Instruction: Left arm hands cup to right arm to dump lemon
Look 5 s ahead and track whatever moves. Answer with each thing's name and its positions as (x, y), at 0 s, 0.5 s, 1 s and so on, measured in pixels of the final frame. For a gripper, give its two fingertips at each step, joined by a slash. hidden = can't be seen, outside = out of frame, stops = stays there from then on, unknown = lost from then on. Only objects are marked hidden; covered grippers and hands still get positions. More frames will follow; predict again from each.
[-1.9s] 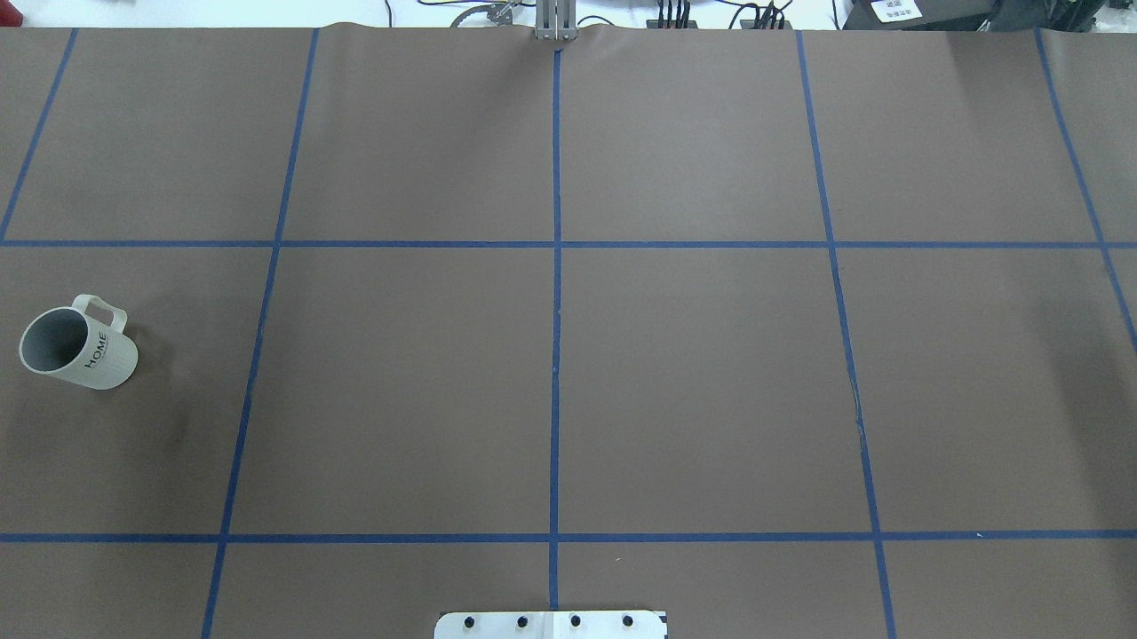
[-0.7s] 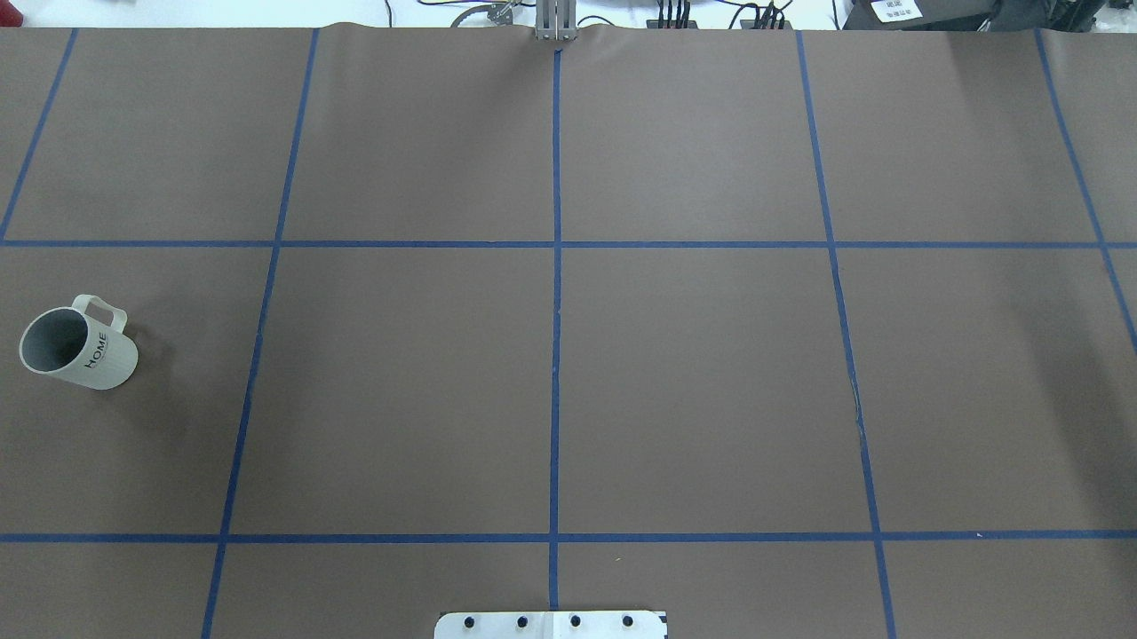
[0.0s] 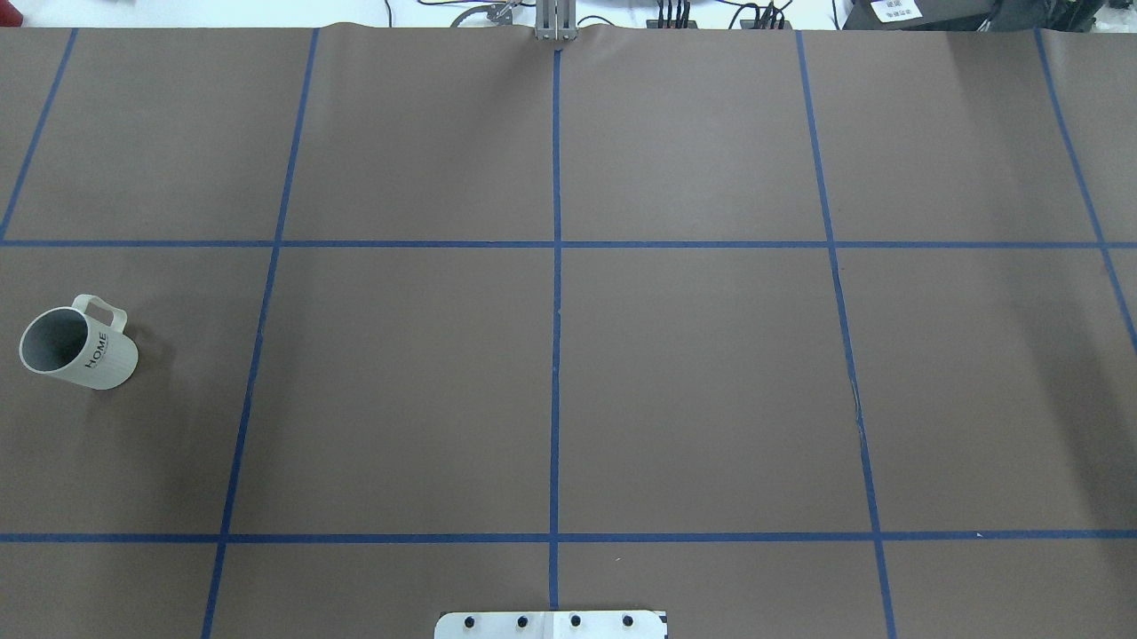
white mug: (80, 346) (80, 346) (80, 346) (81, 343) (90, 313) (132, 188) (239, 118) (349, 112) (427, 122) (504, 127) (548, 161)
robot's left gripper: outside outside/(34, 339) (2, 355)/(62, 359) (34, 356)/(60, 357) (57, 323)/(59, 323) (85, 203)/(88, 202) (194, 128)/(197, 126) (318, 136)/(321, 134) (395, 146)/(397, 143) (476, 148)/(479, 145) (534, 181)/(536, 179)
robot's right gripper: outside outside outside outside outside (1107, 152)/outside (958, 117)/(1012, 101) (778, 114)/(834, 91) (641, 209)/(699, 175) (586, 259)/(646, 220) (574, 257)/(636, 218)

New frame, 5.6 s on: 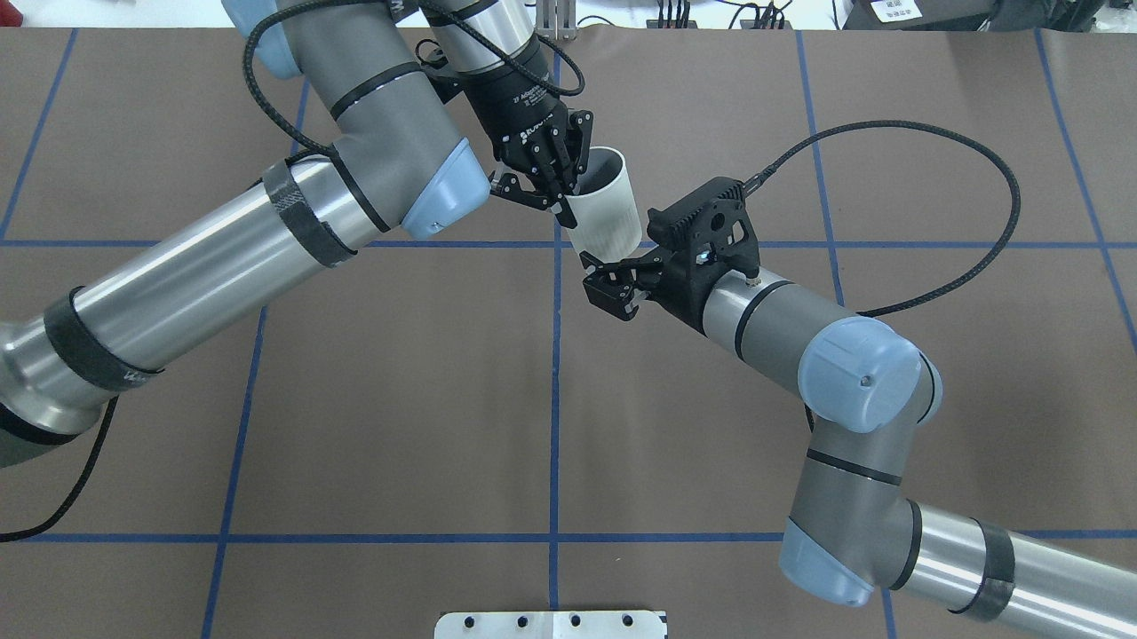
white mug: (602, 204) (612, 217) (616, 221) (618, 222) (617, 220) (625, 218) (737, 178) (925, 104) (1073, 82) hidden hidden
robot's left gripper: (571, 224)/(573, 221) (582, 243)/(585, 241) (592, 254)/(594, 251) (592, 255)/(594, 252) (580, 259)/(606, 236) (534, 217)/(593, 161) (468, 114)/(526, 51) (402, 83)/(457, 22) (354, 110)/(414, 54) (220, 153)/(288, 121) (178, 158)/(247, 133)
robot's right gripper: (576, 257)/(638, 218) (571, 255)/(634, 216) (570, 256)/(632, 217) (571, 256)/(632, 218) (573, 255)/(630, 221) (581, 255)/(637, 221) (667, 220)/(723, 190) (860, 114)/(926, 96) (1028, 131)/(1092, 123) outside outside

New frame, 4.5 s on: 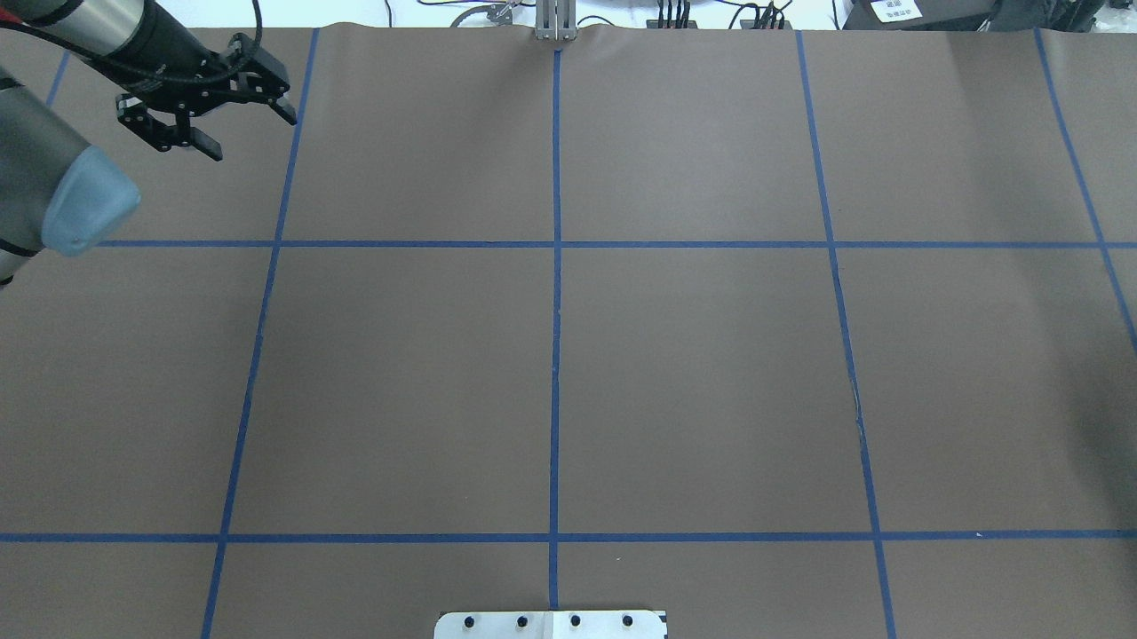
robot's left gripper: (229, 153)/(296, 119) (179, 158)/(248, 132) (177, 159)/(246, 133) (180, 158)/(249, 133) (181, 155)/(250, 130) (180, 152)/(249, 127) (179, 150)/(249, 124) (169, 137)/(239, 111) (166, 133)/(236, 105) (167, 128)/(238, 101) (171, 117)/(242, 92)

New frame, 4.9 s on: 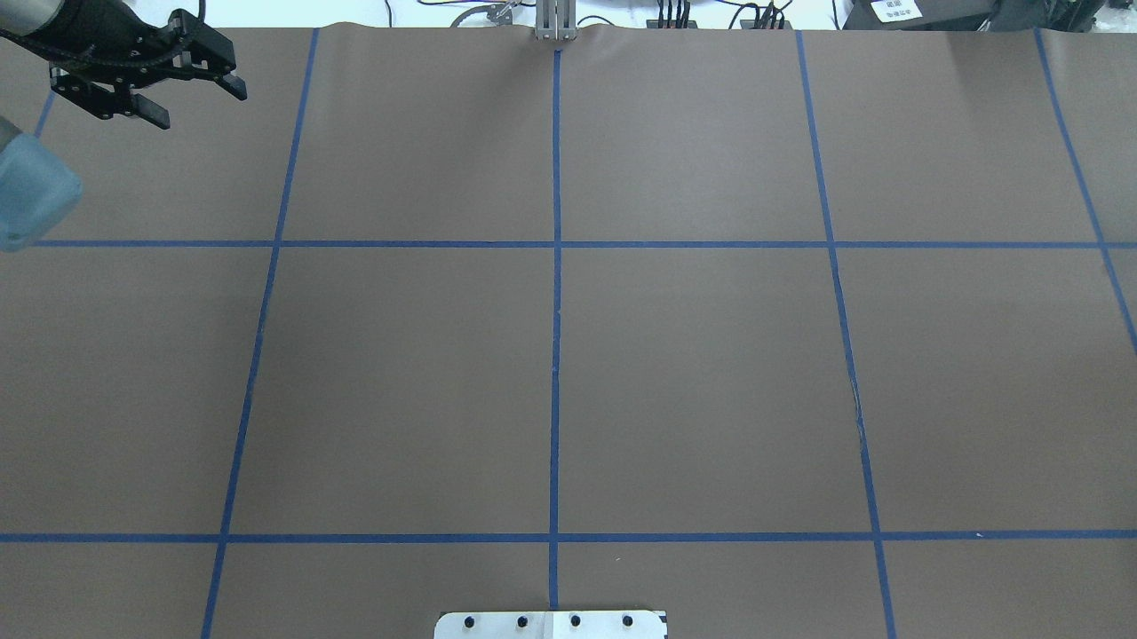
robot's left gripper: (170, 120)/(241, 95) (173, 106)/(247, 81) (175, 99)/(250, 75) (181, 92)/(258, 67) (184, 92)/(261, 67) (187, 97)/(264, 73) (198, 114)/(274, 91) (205, 127)/(280, 105) stops
robot's right gripper: outside outside outside outside outside outside outside outside outside outside (1007, 21)/(1077, 5)

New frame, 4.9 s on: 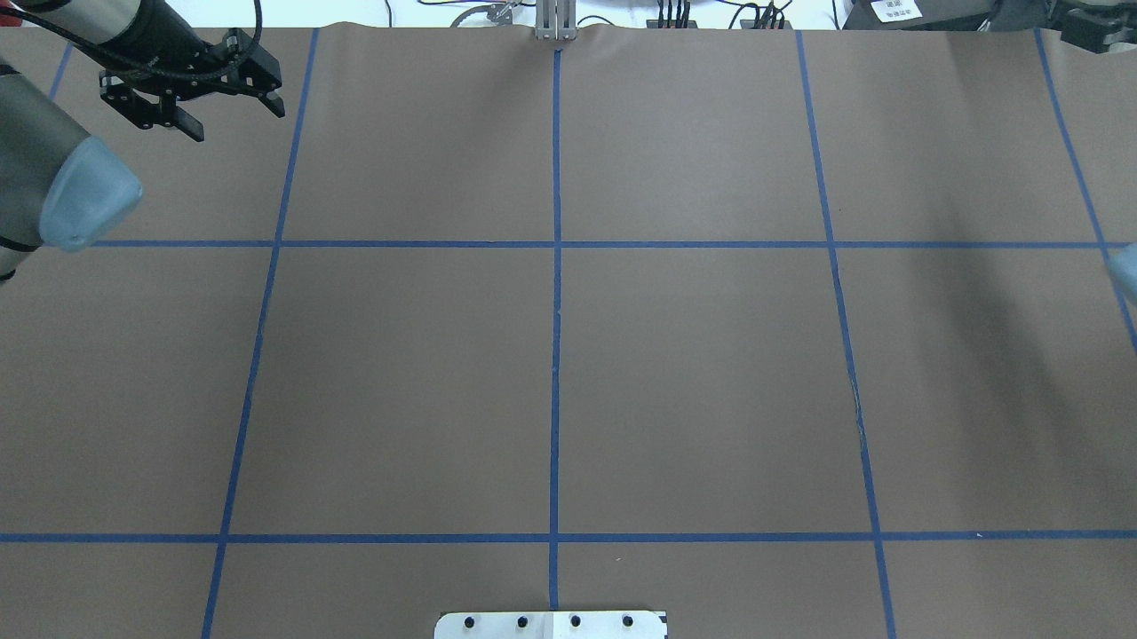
white mug: hidden (906, 28) (805, 60) (718, 110) (674, 142) (662, 151) stops
robot's left gripper: (205, 134)/(278, 112) (221, 146)/(295, 123) (286, 147)/(359, 122) (400, 126)/(475, 90) (454, 123)/(529, 82) (524, 142)/(596, 97) (564, 171)/(635, 130) (581, 185)/(642, 151) (595, 183)/(643, 157) (600, 176)/(639, 155) (601, 173)/(638, 153)
robot's right gripper: (1040, 19)/(1109, 6) (883, 59)/(953, 34) (760, 101)/(827, 70) (674, 150)/(741, 116) (639, 177)/(706, 143) (630, 181)/(698, 147) stops

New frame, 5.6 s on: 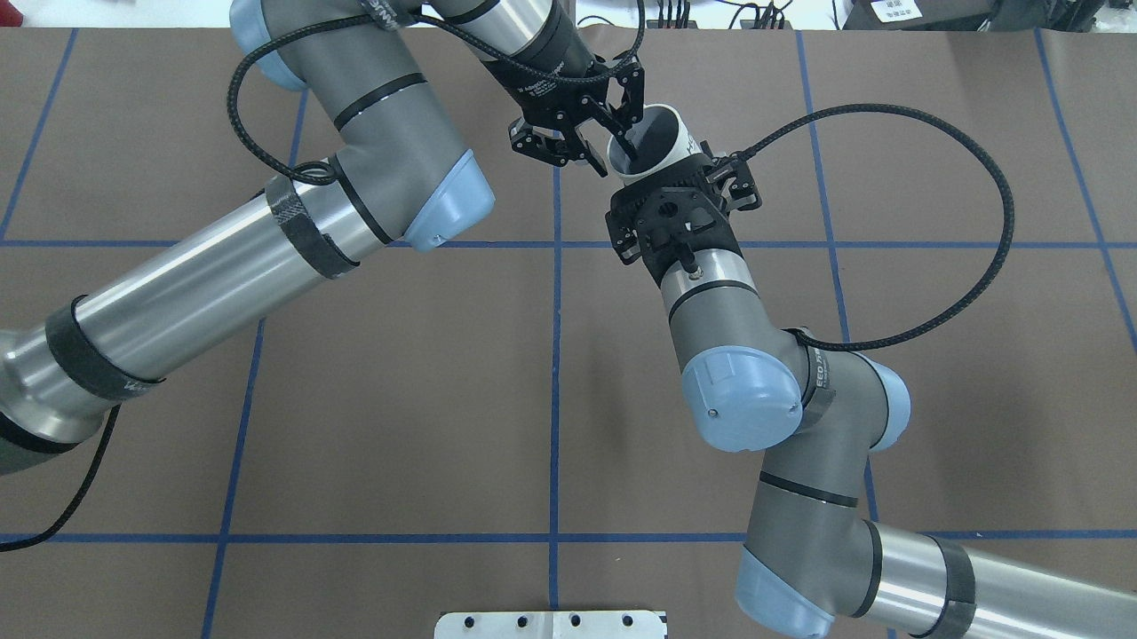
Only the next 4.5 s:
white mug: (657, 153) (656, 151) (652, 144) (620, 102) (555, 44) (441, 7) (332, 0) (196, 40) (130, 132) (68, 217)
robot's left gripper: (604, 168)/(631, 153) (614, 165)/(619, 162) (606, 158)/(610, 157) (574, 106)/(577, 104) (505, 43)/(508, 40) outside outside (140, 31)/(143, 32) (55, 137)/(58, 138) (23, 218)/(27, 218)
robot's right gripper: (624, 181)/(693, 149) (623, 181)/(692, 149) (618, 183)/(694, 148) (619, 183)/(695, 148) (620, 177)/(695, 142) (676, 110)/(749, 79) (750, 80)/(816, 68) (855, 80)/(917, 84) (966, 102)/(1026, 111) (1061, 188)/(1118, 186)

